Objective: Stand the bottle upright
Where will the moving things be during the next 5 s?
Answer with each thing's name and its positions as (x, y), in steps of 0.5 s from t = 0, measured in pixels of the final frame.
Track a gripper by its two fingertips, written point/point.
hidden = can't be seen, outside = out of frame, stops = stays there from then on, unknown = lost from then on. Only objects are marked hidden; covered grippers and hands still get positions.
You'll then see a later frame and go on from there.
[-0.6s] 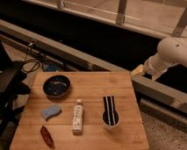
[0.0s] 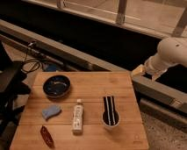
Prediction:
robot gripper: (132, 75)/(153, 81) (128, 75)/(149, 81) (124, 76)/(145, 81) (120, 77)/(141, 81) (116, 77)/(137, 81) (112, 78)/(134, 81) (107, 79)/(130, 81) (103, 80)/(126, 81) (99, 80)/(122, 81) (95, 81)/(118, 82) (91, 83)/(115, 82)

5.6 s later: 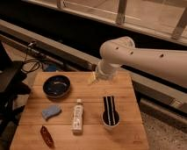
white plastic bottle: (78, 118) (78, 118) (78, 118) (78, 118) (78, 118) (78, 118) (78, 118) (78, 118) (78, 117) (78, 114) (77, 112)
robot gripper: (89, 84)/(112, 83) (86, 87)/(109, 85) (83, 89)/(105, 87) (81, 91)/(102, 89) (78, 93)/(99, 91) (75, 96)/(96, 94) (73, 98)/(92, 96) (70, 100)/(89, 98) (69, 101)/(86, 98) (68, 99)/(85, 96) (68, 97)/(83, 94)

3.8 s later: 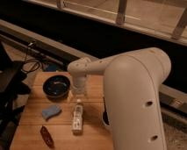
white plastic bottle: (78, 118) (78, 115) (77, 113) (77, 110) (77, 108) (76, 105) (76, 103) (76, 100) (75, 98) (75, 95) (75, 93)
robot gripper: (69, 102)/(87, 99) (68, 100)/(86, 97) (68, 97)/(84, 95) (68, 95)/(83, 93) (67, 93)/(81, 91) (67, 91)/(79, 89) (67, 89)/(78, 86) (66, 87)/(76, 84) (66, 85)/(75, 82) (66, 83)/(73, 80) (65, 81)/(72, 78)

